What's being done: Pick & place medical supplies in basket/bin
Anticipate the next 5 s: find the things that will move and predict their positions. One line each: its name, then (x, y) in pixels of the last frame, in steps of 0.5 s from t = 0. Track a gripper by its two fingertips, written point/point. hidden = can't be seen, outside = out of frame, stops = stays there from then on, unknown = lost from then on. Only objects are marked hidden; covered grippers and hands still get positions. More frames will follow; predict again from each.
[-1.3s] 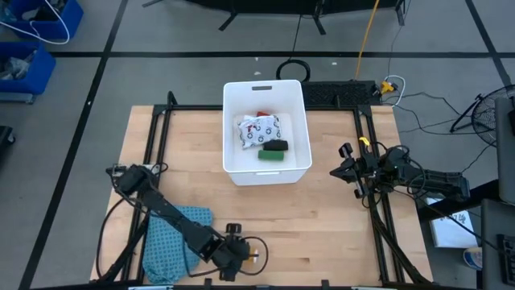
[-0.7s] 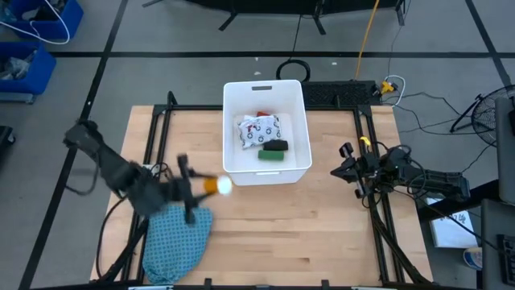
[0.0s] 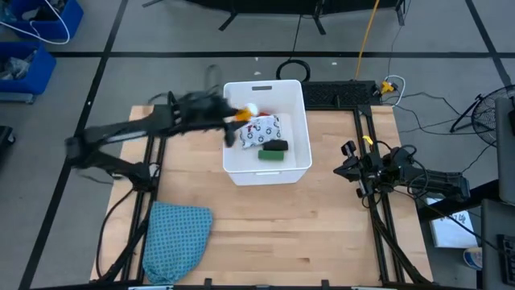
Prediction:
amber pill bottle with white cap: (246, 113) (270, 135) (270, 147) stops
robot's left gripper: (243, 113)/(247, 121) (263, 133)/(265, 141) (264, 144)/(264, 152) (265, 135)/(266, 154) (264, 126)/(264, 146) (233, 144)/(232, 149) (209, 160)/(209, 160) (208, 159)/(208, 159) (207, 152)/(208, 154) stops
robot's right gripper: (334, 171)/(334, 171) (333, 170)/(333, 170) (334, 170)/(334, 170) (334, 170)/(334, 170) (334, 169)/(334, 169) (333, 169)/(333, 169) (328, 160)/(328, 160) (325, 160)/(325, 160) (320, 162)/(320, 162) stops

